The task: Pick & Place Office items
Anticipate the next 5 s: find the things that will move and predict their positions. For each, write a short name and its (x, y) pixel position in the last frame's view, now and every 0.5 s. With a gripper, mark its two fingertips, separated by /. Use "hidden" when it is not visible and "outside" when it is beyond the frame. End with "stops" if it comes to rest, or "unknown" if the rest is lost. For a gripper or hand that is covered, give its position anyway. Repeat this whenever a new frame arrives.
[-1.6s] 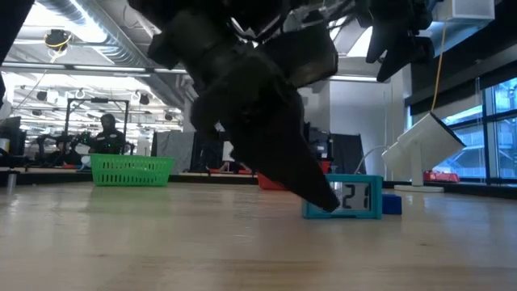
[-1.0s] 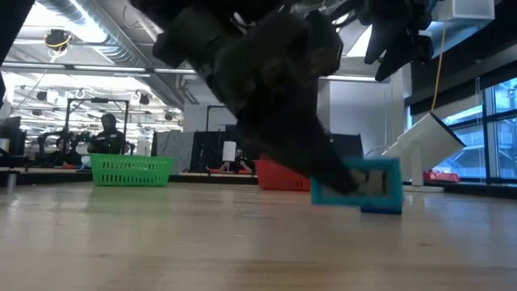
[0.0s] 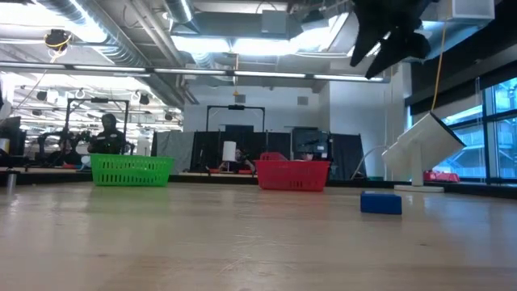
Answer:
teal digital clock: hidden hidden hidden hidden (127, 140) (115, 155) hidden hidden hidden hidden hidden
robot's left gripper: outside outside outside (167, 89)/(172, 90) (114, 145)/(119, 147) (118, 148)/(127, 151) (152, 121)/(164, 123) (163, 113)/(175, 113) stops
robot's right gripper: (353, 68)/(368, 79) (317, 33)/(324, 47) (340, 75)/(347, 74) (349, 86)/(355, 84) (345, 84)/(355, 85) (339, 81)/(351, 85) (351, 72)/(348, 84) (379, 120)/(347, 129) (385, 165)/(338, 167) (399, 191)/(348, 192) (395, 211)/(351, 212)

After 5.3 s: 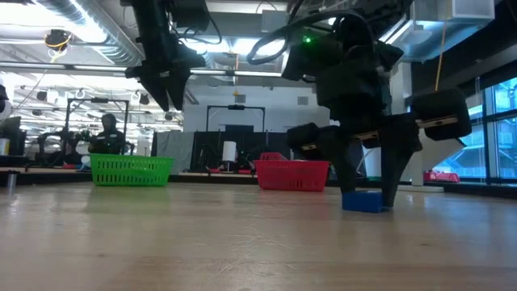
small blue box: (365, 201) (309, 120) hidden hidden hidden (278, 9) (277, 20) (275, 30) (275, 32) (270, 40) (245, 76)
robot's left gripper: (166, 111)/(178, 110) (167, 111)/(178, 110) (182, 107)/(194, 106) (236, 67)/(245, 61) (258, 9)/(267, 5) (259, 1)/outside (260, 29)/(272, 5) (265, 39)/(277, 16) (268, 36)/(274, 24) (271, 30)/(274, 25) (261, 49)/(264, 44)
robot's right gripper: (382, 210)/(352, 210) (310, 129)/(299, 125) (270, 9)/(276, 17) outside outside outside/(273, 3) (273, 17)/(280, 17) (269, 32)/(276, 32) (268, 33)/(275, 33) (268, 34)/(276, 34) (279, 58)/(290, 64)

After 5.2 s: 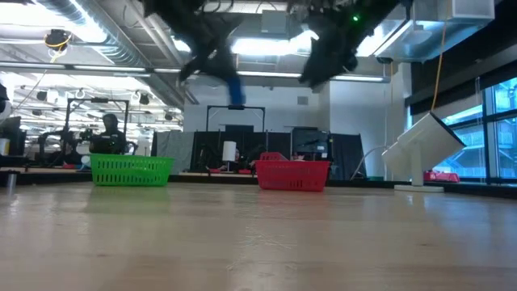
small blue box: (235, 90) (157, 129) (145, 148) (146, 148) (148, 151) (147, 155) hidden hidden hidden hidden hidden
robot's left gripper: (237, 83)/(241, 79) (157, 123)/(161, 124) (151, 140)/(156, 142) (151, 140)/(155, 142) (154, 147)/(158, 150) (155, 148)/(160, 152) (159, 120)/(167, 125) (165, 116)/(172, 121) (168, 120)/(179, 120) (170, 116)/(184, 115) (171, 113)/(184, 112)
robot's right gripper: (299, 81)/(309, 85) (343, 107)/(352, 112) (344, 105)/(353, 111) (350, 100)/(358, 110) (362, 95)/(371, 108) (391, 89)/(398, 107) (481, 47)/(466, 88) outside outside outside outside

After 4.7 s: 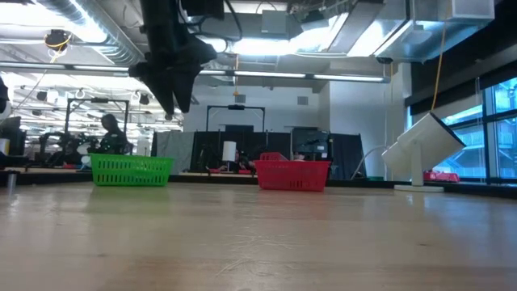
small white box: hidden hidden (378, 158) (304, 130) (250, 52) (251, 10) (268, 58) (279, 119) (283, 144) (289, 151) (295, 153)
robot's left gripper: (171, 114)/(184, 113) (171, 113)/(185, 112) (172, 111)/(185, 110) (169, 108)/(179, 108) (151, 82)/(158, 88) (157, 79)/(168, 85) (162, 81)/(175, 86) (161, 83)/(176, 86) (162, 88)/(176, 90) stops
robot's right gripper: outside outside (449, 170)/(442, 167) (293, 148)/(305, 150) (232, 34)/(243, 49) outside/(251, 4) (261, 49)/(267, 60) (272, 120)/(281, 125) (279, 146)/(289, 149) (280, 149)/(290, 151) (279, 140)/(293, 145)

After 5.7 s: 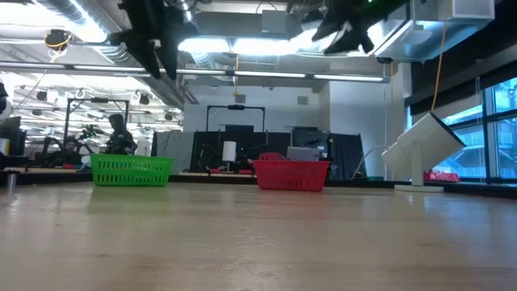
robot's left gripper: (159, 80)/(174, 81) (154, 45)/(166, 41) (137, 20)/(147, 11) (135, 18)/(140, 3) (157, 26)/(156, 7) (163, 59)/(162, 41) (161, 84)/(162, 69) (157, 99)/(161, 87) (155, 100)/(160, 89) (151, 102)/(158, 94) (121, 125)/(134, 123)
robot's right gripper: (310, 44)/(323, 56) (368, 41)/(385, 51) (374, 38)/(392, 49) (375, 27)/(382, 46) (389, 34)/(394, 52) (394, 54)/(400, 73) (409, 49)/(411, 73) (403, 55)/(402, 81) (389, 72)/(386, 97) (387, 89)/(387, 112) (385, 106)/(395, 121)

